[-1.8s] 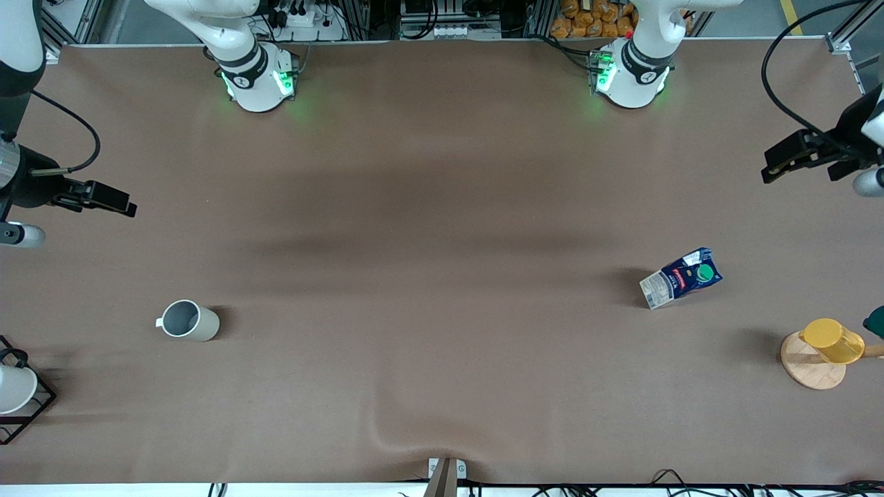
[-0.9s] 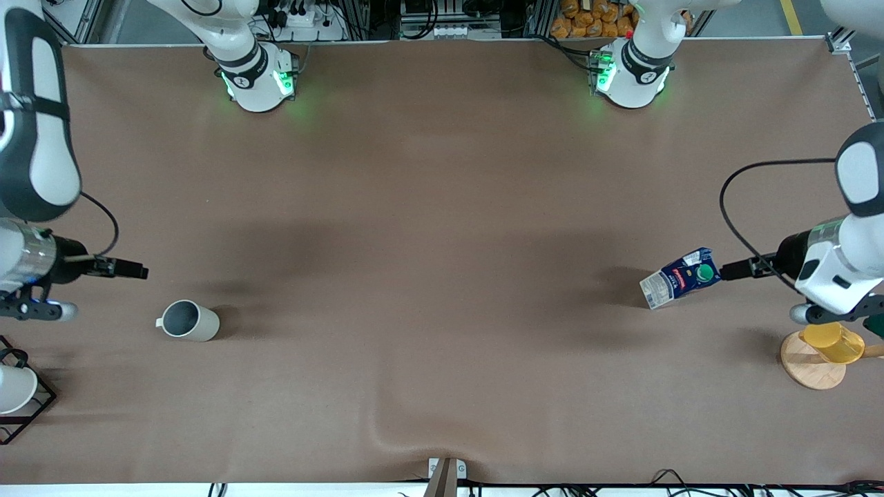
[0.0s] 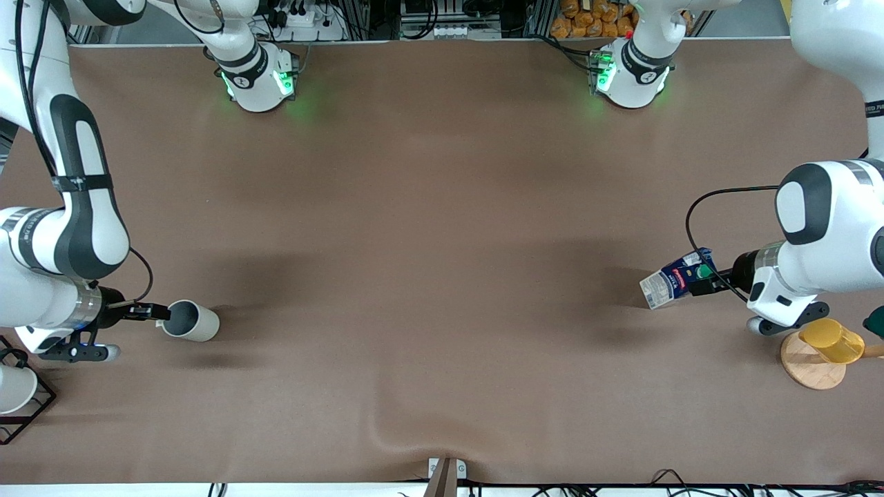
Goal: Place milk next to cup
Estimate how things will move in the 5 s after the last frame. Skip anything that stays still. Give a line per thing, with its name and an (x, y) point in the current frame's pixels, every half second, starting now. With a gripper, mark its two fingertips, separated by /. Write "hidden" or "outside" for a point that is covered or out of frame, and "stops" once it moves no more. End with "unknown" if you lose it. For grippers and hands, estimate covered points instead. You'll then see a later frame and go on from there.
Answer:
grey cup: (189, 320) (193, 322) (197, 323) (224, 322) (284, 314) (358, 298) (420, 281) (447, 270) stops
blue and white milk carton: (681, 279) (681, 279) (681, 279) (681, 279) (681, 279) (671, 275) (651, 266) (624, 250) (612, 245) (599, 240) (585, 236)
robot's left gripper: (692, 287)/(731, 274) (690, 283)/(727, 269) (687, 278)/(724, 265) (683, 276)/(715, 264) (683, 273)/(705, 265) (683, 271)/(700, 266) (658, 256)/(675, 251) (621, 235)/(639, 229) (610, 230)/(628, 224) (600, 226)/(619, 221) (585, 220)/(604, 216)
robot's right gripper: (139, 314)/(166, 315) (154, 319)/(172, 320) (165, 323)/(175, 323) (174, 320)/(176, 320) (255, 309)/(256, 310) (339, 292)/(340, 292) (409, 268)/(411, 269) (430, 261)/(433, 262) (403, 263)/(431, 275) (312, 257)/(354, 274) (183, 274)/(231, 281)

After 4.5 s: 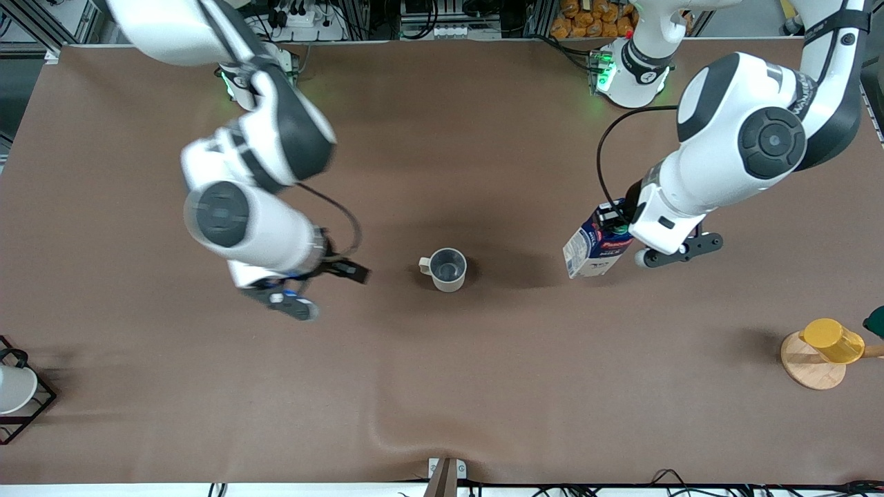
blue and white milk carton: (599, 240) (585, 236) (565, 231) (552, 228) (534, 225) (507, 222) (487, 222) (468, 221) (452, 221) stops
robot's left gripper: (601, 226)/(619, 221) (586, 220)/(604, 216) (564, 213)/(583, 209) (557, 212)/(575, 207) (534, 206)/(552, 203) (500, 202)/(519, 201) (468, 201)/(486, 201) (453, 205)/(471, 204) (446, 208)/(464, 206) (443, 211)/(461, 209) (436, 211)/(461, 208)
robot's right gripper: (315, 257)/(356, 274) (185, 274)/(233, 281) (96, 263)/(146, 265) (96, 225)/(146, 227) (90, 202)/(142, 205) (83, 201)/(136, 203) (80, 199)/(134, 199) stops

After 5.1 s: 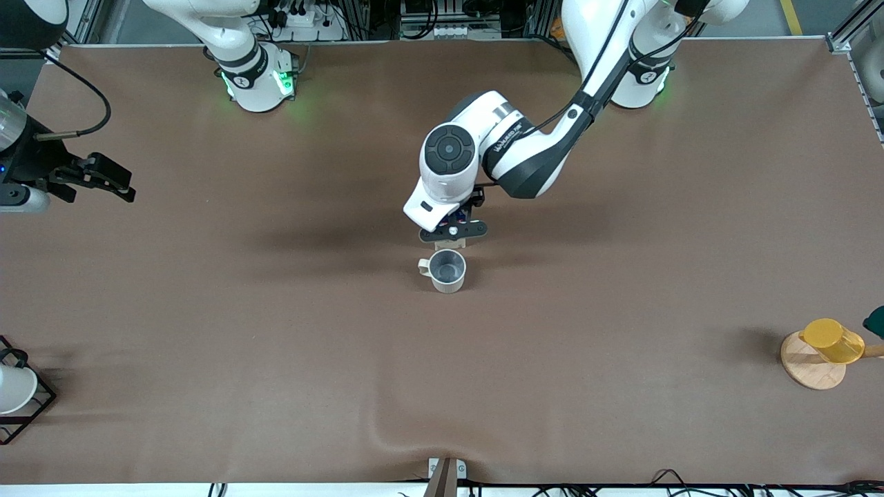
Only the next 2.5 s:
robot's left gripper: (432, 211)/(462, 207) (423, 211)/(464, 207) (459, 216)/(506, 207) (581, 218)/(633, 207) (685, 211)/(741, 204) (719, 206)/(777, 202)

